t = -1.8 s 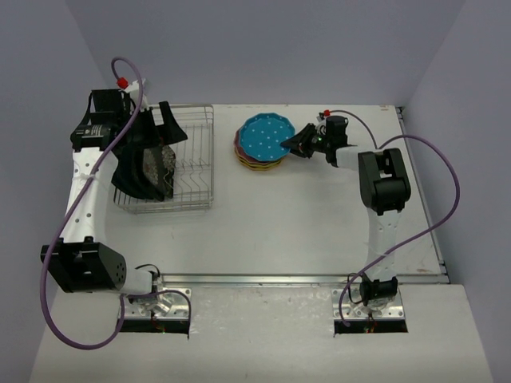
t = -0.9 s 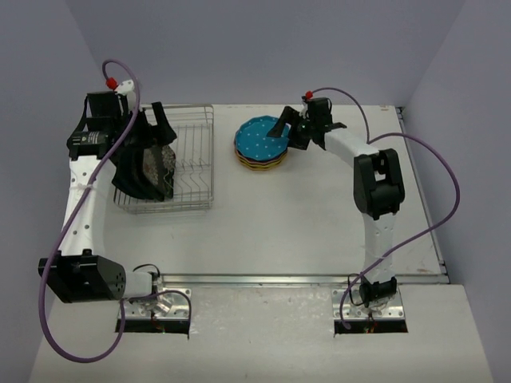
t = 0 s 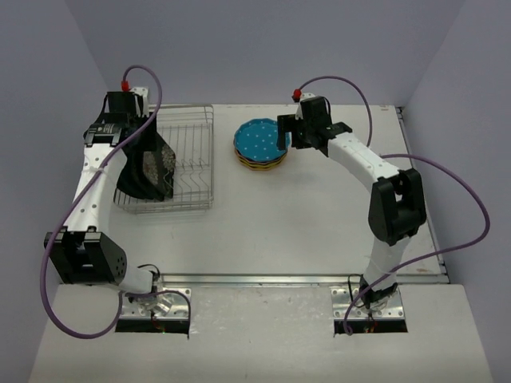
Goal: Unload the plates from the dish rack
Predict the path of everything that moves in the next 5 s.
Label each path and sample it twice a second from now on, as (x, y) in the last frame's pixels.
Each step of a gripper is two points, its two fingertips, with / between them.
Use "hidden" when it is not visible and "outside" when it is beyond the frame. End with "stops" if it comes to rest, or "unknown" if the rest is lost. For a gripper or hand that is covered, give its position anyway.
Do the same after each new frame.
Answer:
black floral square plate: (162, 165) (162, 165) (163, 163) (161, 158) (173, 131) (217, 147) (224, 151) (291, 140) (334, 143) (339, 151) (332, 149)
robot's left gripper: (137, 143)/(151, 144) (141, 152)/(154, 153) (151, 159)/(153, 159) (146, 149)/(148, 150) (158, 129)/(160, 129) (204, 151)/(205, 151) (211, 155)/(212, 155) (190, 141)/(211, 138) (178, 135)/(201, 131) (175, 134)/(199, 130) (162, 131)/(188, 127)
robot's right gripper: (279, 143)/(304, 141) (280, 149)/(304, 146) (279, 153)/(304, 150) (278, 153)/(301, 150) (266, 155)/(285, 153) (256, 153)/(264, 156) (243, 161)/(243, 161) (301, 152)/(301, 153) (344, 159)/(344, 160) (340, 161)/(340, 163) (320, 150)/(323, 171)

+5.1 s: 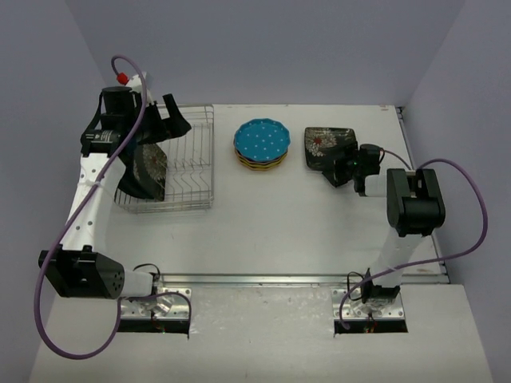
black floral square plate: (150, 168) (150, 168) (150, 168) (150, 168) (153, 165) (148, 147) (171, 127) (212, 144) (226, 150) (246, 162) (319, 142)
robot's left gripper: (162, 130)/(188, 126) (146, 143)/(164, 144) (130, 141)/(151, 144) (136, 154)/(149, 155) (145, 155)/(146, 155) (140, 143)/(142, 143) (153, 119)/(155, 119) (199, 141)/(199, 141) (219, 147)/(220, 147) (215, 148)/(228, 147) (195, 134)/(212, 130)
robot's right gripper: (320, 150)/(323, 171) (306, 149)/(320, 161) (303, 159)/(321, 162) (301, 161)/(320, 163) (301, 162)/(319, 164) (301, 163)/(319, 165) (296, 162)/(312, 164) (280, 155)/(287, 159) (251, 161)/(256, 162) (258, 168)/(258, 168) (325, 157)/(325, 157)

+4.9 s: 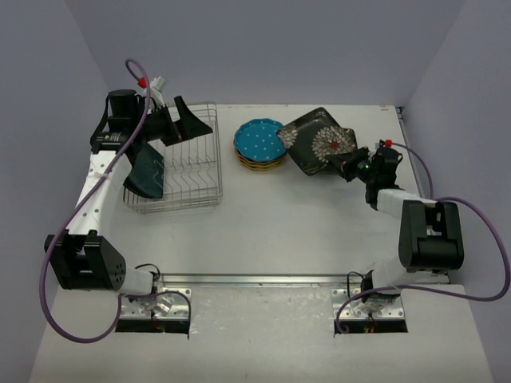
black floral square plate: (316, 141) (335, 149) stops
robot's left gripper: (195, 134)/(212, 130) (190, 135)/(207, 131) (189, 135)/(206, 130) (188, 134)/(206, 130) (173, 133)/(196, 128) (164, 133)/(189, 129) (142, 133)/(169, 129) (127, 146)/(150, 145) (124, 152)/(147, 152) (130, 157)/(145, 157) (143, 159)/(147, 159)
robot's right gripper: (325, 157)/(325, 157) (341, 165)/(341, 166) (342, 158)/(342, 159) (337, 145)/(335, 161) (327, 151)/(326, 172) (330, 147)/(330, 167) (322, 143)/(329, 161) (302, 159)/(323, 161) (302, 169)/(324, 162) (299, 176)/(321, 167) (294, 177)/(313, 169)

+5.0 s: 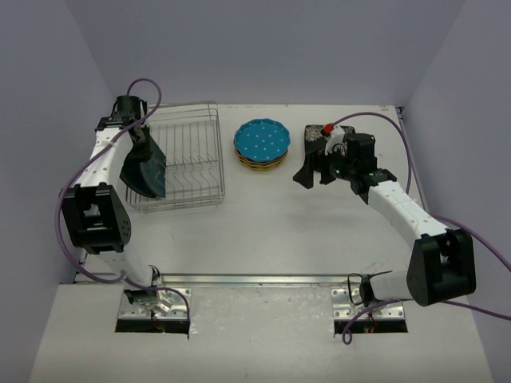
dark teal square plate: (152, 164) (150, 159) (168, 126) (220, 153) (230, 160) (249, 156) (318, 132) (326, 142) (327, 146) stops
robot's left gripper: (143, 159)/(147, 159) (143, 152)/(145, 152) (158, 123)/(160, 124) (207, 150)/(208, 150) (218, 158)/(219, 158) (210, 152)/(224, 152) (188, 136)/(204, 134) (184, 139)/(201, 137) (169, 141)/(191, 137) (145, 142)/(173, 135) (138, 143)/(165, 138)
robot's right gripper: (294, 177)/(313, 169) (289, 175)/(307, 169) (285, 169)/(300, 166) (251, 175)/(261, 173) (247, 177)/(248, 177) (264, 171)/(264, 171) (322, 148)/(322, 148) (325, 156)/(325, 156) (327, 139)/(325, 158) (319, 146)/(319, 166) (316, 144)/(318, 164)

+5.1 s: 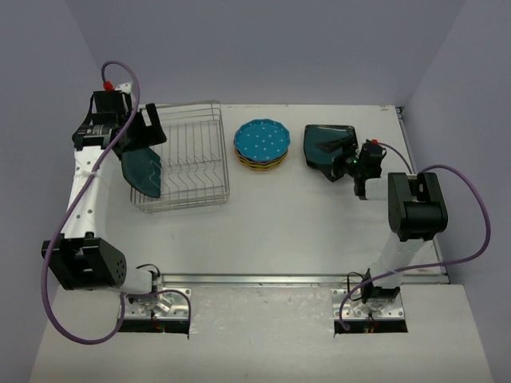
dark teal square plate: (141, 166) (141, 166) (143, 167) (148, 164) (147, 162) (134, 151) (146, 125) (217, 162) (231, 158) (235, 156) (248, 158)
robot's left gripper: (138, 142)/(163, 138) (123, 146)/(143, 143) (124, 154)/(143, 151) (139, 153)/(143, 153) (136, 153)/(137, 153) (125, 144)/(127, 144) (131, 110)/(133, 110) (207, 147)/(208, 147) (217, 145)/(218, 145) (221, 145)/(222, 145) (216, 143)/(227, 142)
robot's right gripper: (316, 144)/(317, 164) (317, 134)/(326, 144) (310, 151)/(322, 157) (310, 153)/(321, 158) (309, 154)/(320, 159) (304, 156)/(314, 161) (299, 154)/(309, 159) (270, 157)/(278, 155) (253, 173)/(260, 171) (249, 171)/(250, 172) (261, 170)/(262, 171)

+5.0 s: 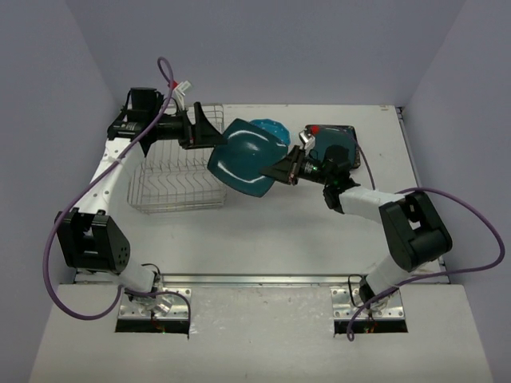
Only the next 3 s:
dark teal square plate: (248, 158) (318, 136) (333, 143) stops
robot's left gripper: (216, 143)/(227, 142) (195, 130)/(212, 127) (190, 129)/(208, 128) (188, 130)/(207, 129) (186, 131)/(204, 130) (170, 138)/(194, 133) (157, 159)/(184, 161)
robot's right gripper: (262, 170)/(262, 171) (318, 152)/(318, 152) (331, 156)/(331, 157) (330, 151)/(330, 154) (328, 138)/(329, 161) (329, 144)/(340, 165) (326, 158)/(351, 155)

